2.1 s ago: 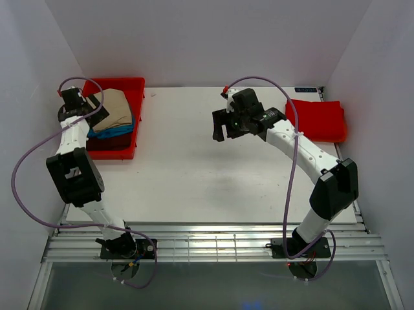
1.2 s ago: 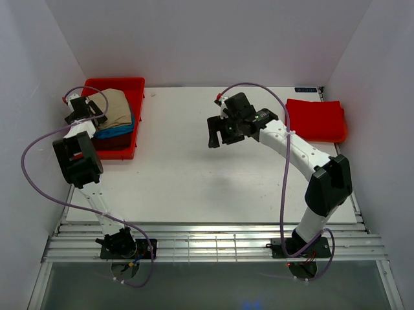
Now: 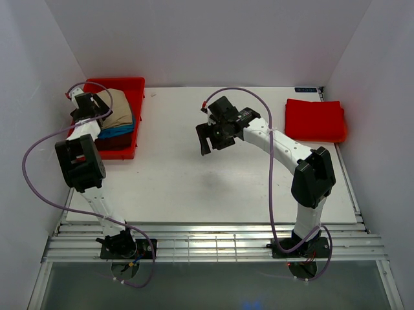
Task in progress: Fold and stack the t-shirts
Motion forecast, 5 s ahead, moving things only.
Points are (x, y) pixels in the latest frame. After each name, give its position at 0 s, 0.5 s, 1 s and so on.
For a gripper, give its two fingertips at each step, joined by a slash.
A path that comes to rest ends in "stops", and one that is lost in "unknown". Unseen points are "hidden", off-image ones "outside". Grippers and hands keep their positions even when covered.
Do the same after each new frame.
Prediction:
tan t-shirt: (110, 110) (110, 110) (111, 110) (120, 109) (157, 114) (200, 152) (200, 154) (200, 153) (200, 152) (200, 152) (196, 152)
robot's left gripper: (93, 122)/(107, 111) (92, 122)/(106, 111) (101, 123)/(105, 120) (109, 108)/(109, 108) (194, 107)/(194, 107) (223, 138)/(233, 138) (179, 135)/(190, 133) (150, 165)/(162, 159) (120, 163)/(133, 151) stops
robot's right gripper: (202, 154)/(218, 148) (202, 154)/(217, 149) (203, 155)/(218, 150) (203, 155)/(219, 150) (213, 143)/(230, 137) (232, 138)/(253, 133) (210, 147)/(222, 142) (182, 165)/(192, 159) (161, 183)/(172, 174) (158, 179)/(169, 169) (163, 173)/(163, 173)

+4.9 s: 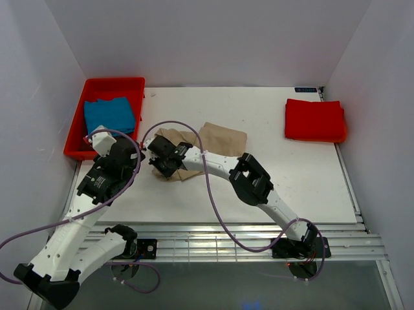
tan t-shirt: (200, 152) (165, 146) (183, 167) (190, 175) stops
robot's left gripper: (121, 161)/(135, 150) (92, 159)/(104, 143) (115, 160)/(128, 146) (148, 156)/(163, 150) (145, 154)/(159, 149) (133, 166)/(147, 161) (127, 160)/(138, 156) (132, 163)/(139, 160) (135, 162)/(137, 161) stops
robot's right gripper: (163, 175)/(164, 174) (160, 103)/(160, 103) (237, 140)/(237, 139) (224, 151)/(234, 148) (218, 159)/(223, 157) (228, 150)/(234, 148) (230, 150)/(236, 149) (230, 151)/(234, 150) (231, 155)/(234, 154) (228, 156)/(233, 155) (225, 153)/(230, 152)

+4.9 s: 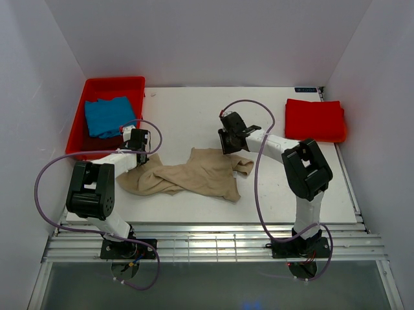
tan t-shirt: (190, 175) (190, 175) (189, 174) (199, 157) (209, 140) (223, 108) (236, 115) (255, 141) (255, 146) stops
robot's left gripper: (135, 162)/(137, 161) (136, 162)/(137, 161) (136, 162)/(137, 161) (136, 161)/(136, 161) (135, 151)/(135, 151) (119, 92)/(119, 92) (120, 89)/(121, 88) (140, 148)/(140, 148) (170, 141)/(178, 137) (187, 140)/(196, 138) (193, 144)/(199, 142)
robot's right gripper: (225, 151)/(229, 150) (228, 152)/(232, 151) (226, 149)/(229, 148) (228, 145)/(228, 145) (254, 93)/(254, 93) (310, 71)/(310, 71) (334, 57)/(334, 57) (317, 88)/(318, 88) (310, 94)/(310, 94) (306, 98)/(306, 98) (305, 97)/(305, 97)

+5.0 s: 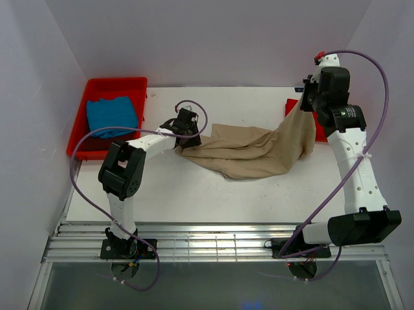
tan t-shirt: (255, 147) (255, 147) (232, 124) (204, 89) (221, 83) (242, 116) (234, 143) (230, 93) (238, 92) (236, 124) (225, 136)
robot's left gripper: (193, 144)/(199, 143) (194, 144)/(194, 144) (165, 102)/(165, 102) (109, 40)/(109, 40) (108, 42)/(108, 42) (84, 18)/(84, 18) (121, 36)/(121, 36) (136, 34)/(136, 34) (140, 60)/(140, 60) (157, 149)/(157, 149) (144, 168)/(144, 168)
robot's right gripper: (305, 98)/(305, 98) (304, 100)/(304, 100) (297, 81)/(297, 81) (317, 33)/(317, 33) (336, 30)/(336, 30) outside (346, 19)/(346, 19) (314, 18)/(314, 18) (331, 40)/(331, 40) (287, 142)/(288, 142) (286, 154)/(286, 154)

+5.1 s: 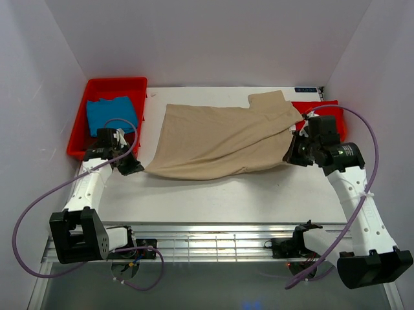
tan t-shirt: (224, 138) (226, 146) (230, 150) (230, 150) (229, 149) (219, 144) stops
robot's left gripper: (143, 168)/(143, 168) (134, 171)/(141, 167) (164, 133)/(164, 133) (185, 109)/(185, 109) (178, 122)/(178, 122) (161, 122)/(161, 122) (188, 121)/(188, 121) (183, 126)/(183, 126) (176, 141)/(176, 141) (170, 136)/(170, 136) (161, 137)/(161, 137)
robot's right gripper: (285, 158)/(285, 158) (291, 185)/(291, 186) (286, 187)/(296, 189) (270, 149)/(273, 149) (272, 136)/(274, 136) (269, 131)/(270, 132) (264, 151)/(269, 152) (257, 173)/(262, 174) (256, 174)/(261, 174) (259, 176)/(260, 176) (250, 180)/(251, 180)

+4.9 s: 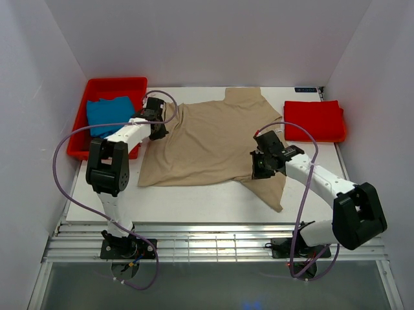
robot's left gripper: (162, 137)/(162, 137) (160, 142)/(160, 142) (153, 150)/(153, 150) (152, 152)/(152, 152) (151, 152)/(151, 152) (151, 152)/(151, 152) (151, 152)/(151, 152) (151, 153)/(151, 153) (152, 151)/(152, 151) stops
robot's right gripper: (253, 177)/(253, 177) (251, 190)/(255, 190) (253, 179)/(259, 179) (258, 176)/(263, 176) (258, 176)/(258, 176) (257, 178)/(262, 178) (255, 175)/(260, 175) (253, 168)/(259, 168) (256, 171)/(257, 171) (258, 171)/(258, 171) (245, 188)/(245, 188)

